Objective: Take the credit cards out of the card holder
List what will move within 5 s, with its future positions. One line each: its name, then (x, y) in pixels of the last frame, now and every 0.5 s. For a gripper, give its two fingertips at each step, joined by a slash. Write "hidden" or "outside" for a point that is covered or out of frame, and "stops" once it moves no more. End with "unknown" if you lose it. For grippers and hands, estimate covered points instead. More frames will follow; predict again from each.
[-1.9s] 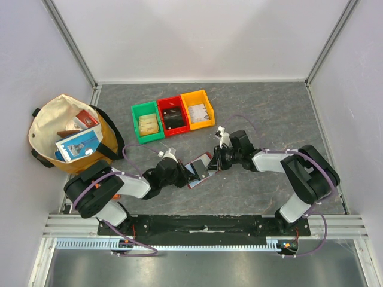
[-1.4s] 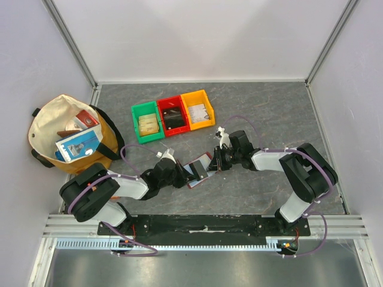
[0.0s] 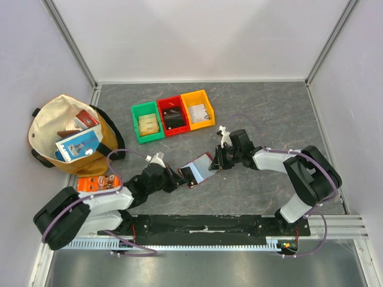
black credit card: (189, 176) (186, 165) (192, 157) (194, 164) (190, 154) (183, 135) (177, 118) (175, 119) stops
robot's left gripper: (187, 181)/(187, 181) (183, 170)/(183, 170) (185, 162)/(185, 162) (187, 166)/(187, 166) (185, 165)/(185, 166) (131, 126)/(150, 130) (107, 128)/(129, 125) (109, 127)/(131, 125) (126, 128)/(145, 129) (167, 151)/(180, 152) (178, 172)/(189, 173)
robot's right gripper: (210, 168)/(211, 168) (210, 154)/(215, 151) (207, 156)/(211, 146) (201, 162)/(201, 152) (199, 159)/(199, 159) (194, 132)/(194, 132) (181, 115)/(181, 115) (172, 118)/(176, 117) (195, 119)/(206, 117) (211, 151)/(222, 148) (209, 163)/(216, 160)

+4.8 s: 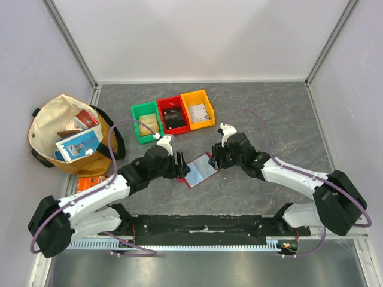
robot's left gripper: (177, 168)/(189, 169) (180, 176)/(189, 177) (181, 178)/(186, 179) (182, 178)/(186, 178) (174, 177)/(183, 177) (176, 170)/(186, 169) (189, 169)/(199, 167) (193, 172)/(202, 169) stops
robot's right gripper: (209, 161)/(218, 158) (207, 167)/(215, 164) (206, 170)/(211, 168) (199, 174)/(202, 173) (187, 180)/(191, 178) (204, 164)/(208, 162) (210, 163)/(212, 162) (209, 166)/(209, 166) (209, 165)/(210, 165) (211, 164)/(212, 164) (210, 168)/(210, 168)

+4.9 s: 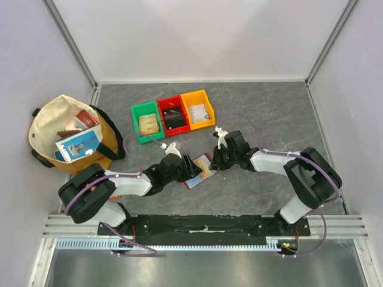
robot's left gripper: (194, 173)/(201, 170) (196, 173)/(202, 171) (198, 175)/(200, 174) (200, 175)/(201, 175) (199, 177)/(199, 177) (199, 178)/(199, 178) (199, 178)/(199, 178) (198, 178)/(198, 178) stops

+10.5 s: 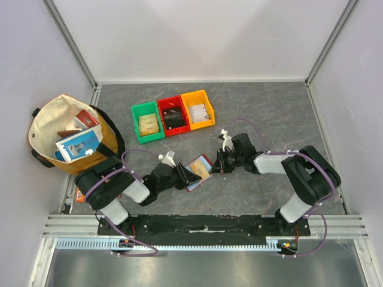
gold credit card: (200, 170) (200, 170) (200, 170) (201, 169) (201, 169) (201, 168) (199, 168) (197, 168) (194, 168) (186, 166) (180, 157)
robot's left gripper: (199, 179)/(201, 177) (196, 176)/(197, 175) (197, 173)/(199, 172) (198, 171)/(199, 170) (197, 171)/(199, 170) (200, 170)/(202, 168) (195, 169)/(195, 169) (193, 172)/(194, 171) (193, 169)/(193, 169) (183, 170)/(183, 170) (176, 160)/(176, 160)
robot's right gripper: (210, 172)/(210, 172) (210, 172)/(210, 172) (210, 172)/(210, 172) (210, 172)/(210, 172) (210, 172)/(210, 172) (210, 172)/(210, 172) (210, 172)/(210, 172) (210, 172)/(210, 172) (210, 172)/(210, 172) (211, 170)/(212, 170) (204, 156)/(212, 155)

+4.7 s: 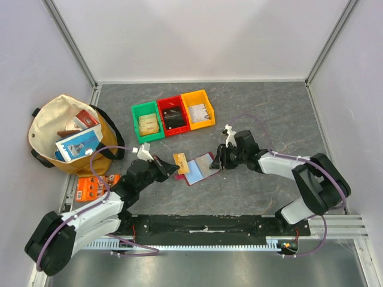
gold credit card: (181, 163) (179, 151) (180, 149) (184, 149) (191, 157) (193, 164) (185, 158) (154, 135) (148, 126) stops
robot's left gripper: (178, 166)/(178, 166) (176, 156)/(176, 156) (177, 151)/(177, 151) (170, 154)/(177, 152) (174, 148)/(184, 156) (185, 158)/(189, 166) (185, 158)/(185, 158) (150, 136)/(150, 136) (148, 123)/(148, 123) (150, 124)/(152, 123) (138, 122)/(149, 119)
robot's right gripper: (210, 167)/(216, 166) (193, 155)/(199, 154) (185, 154)/(186, 154) (193, 153)/(193, 153) (200, 161)/(200, 161) (201, 167)/(201, 167) (200, 169)/(203, 159) (204, 160)/(214, 150) (207, 162)/(218, 154) (209, 160)/(221, 152) (211, 163)/(225, 156)

